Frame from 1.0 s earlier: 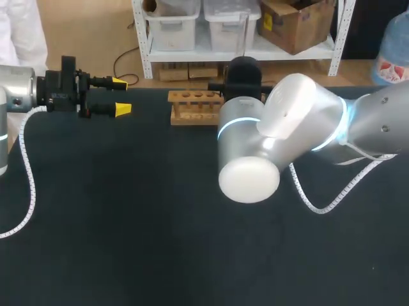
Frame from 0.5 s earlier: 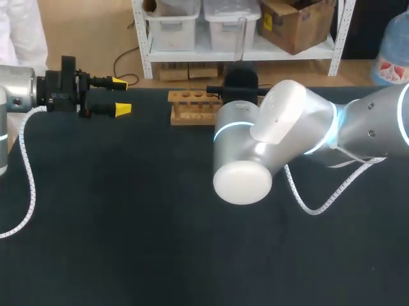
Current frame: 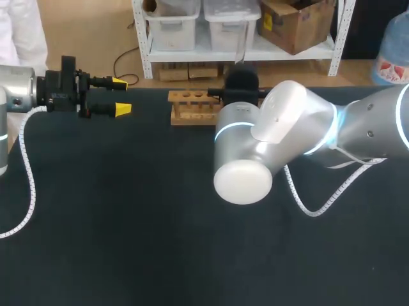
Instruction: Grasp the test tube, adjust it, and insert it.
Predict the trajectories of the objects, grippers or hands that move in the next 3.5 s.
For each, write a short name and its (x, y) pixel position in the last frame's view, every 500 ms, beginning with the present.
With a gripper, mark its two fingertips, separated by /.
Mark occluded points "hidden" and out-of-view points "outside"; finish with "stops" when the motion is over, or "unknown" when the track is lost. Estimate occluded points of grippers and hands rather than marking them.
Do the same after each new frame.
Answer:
clear glass test tube: (240, 59) (237, 64) (235, 70) (234, 76) (233, 80) (234, 80) (236, 79) (237, 79)
robot's right gripper: (235, 71)/(243, 72) (233, 77)/(240, 78) (231, 85)/(239, 86) (231, 88)/(239, 88) (228, 87)/(244, 89) (229, 84)/(251, 88) (233, 83)/(252, 87) (216, 82)/(251, 86)

